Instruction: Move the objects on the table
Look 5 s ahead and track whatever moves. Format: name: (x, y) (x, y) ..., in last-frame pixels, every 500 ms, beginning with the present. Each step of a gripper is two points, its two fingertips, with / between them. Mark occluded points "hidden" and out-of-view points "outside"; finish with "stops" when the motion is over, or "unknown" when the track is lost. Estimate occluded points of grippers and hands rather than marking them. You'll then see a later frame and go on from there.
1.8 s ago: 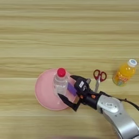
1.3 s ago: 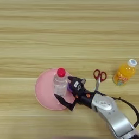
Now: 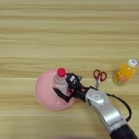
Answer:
clear water bottle with red cap: (61, 84) (61, 83) (61, 78) (63, 71) (71, 62) (82, 58) (85, 63) (84, 66) (84, 66) (85, 66) (85, 66)
purple rectangular block: (72, 89) (72, 89) (71, 89) (68, 90) (66, 90) stops
black robot gripper: (53, 88)/(65, 73) (54, 86)/(63, 75) (54, 81)/(64, 71) (56, 73)/(67, 65) (63, 62)/(75, 57) (76, 57)/(88, 54) (78, 61)/(90, 58) (77, 65)/(89, 61) (77, 66)/(89, 62) (75, 66)/(92, 60) (76, 65)/(94, 59)

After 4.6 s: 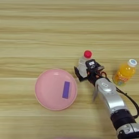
red-handled scissors: (98, 83) (98, 83) (98, 83) (98, 83) (98, 83) (98, 83) (98, 83) (98, 83) (100, 83) (102, 84) (102, 84)
black robot gripper: (74, 66)/(92, 60) (76, 65)/(94, 59) (81, 67)/(100, 62) (85, 73)/(106, 68) (88, 81)/(108, 76) (89, 88)/(109, 82) (91, 92)/(110, 86) (92, 96)/(110, 89) (96, 96)/(115, 89) (101, 95)/(121, 89) (94, 89)/(114, 83)

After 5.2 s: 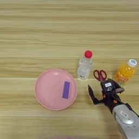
purple rectangular block: (66, 90) (66, 90) (66, 90) (66, 90) (66, 90) (70, 90) (73, 91) (77, 92) (75, 93) (73, 93) (73, 93)
pink round plate: (56, 89) (56, 89) (56, 89) (56, 89) (56, 89) (60, 90) (63, 93) (67, 94) stops
black robot gripper: (88, 85)/(108, 79) (65, 85)/(84, 77) (59, 86)/(77, 78) (58, 93)/(74, 85) (58, 96)/(75, 87) (61, 96)/(78, 88) (64, 95)/(80, 87) (64, 96)/(80, 89) (66, 95)/(77, 90) (69, 95)/(75, 92) (70, 94)/(75, 91)

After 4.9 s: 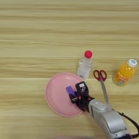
purple rectangular block: (73, 94) (73, 89) (81, 83) (87, 78) (91, 80) (94, 84) (95, 88) (95, 90) (95, 92) stops
black robot gripper: (69, 95)/(75, 92) (70, 90)/(75, 87) (78, 83)/(84, 80) (84, 79)/(89, 76) (88, 81)/(93, 78) (91, 85)/(96, 82) (92, 89)/(97, 86) (92, 91)/(98, 89) (92, 93)/(98, 91) (92, 94)/(97, 91) (91, 92)/(101, 88)

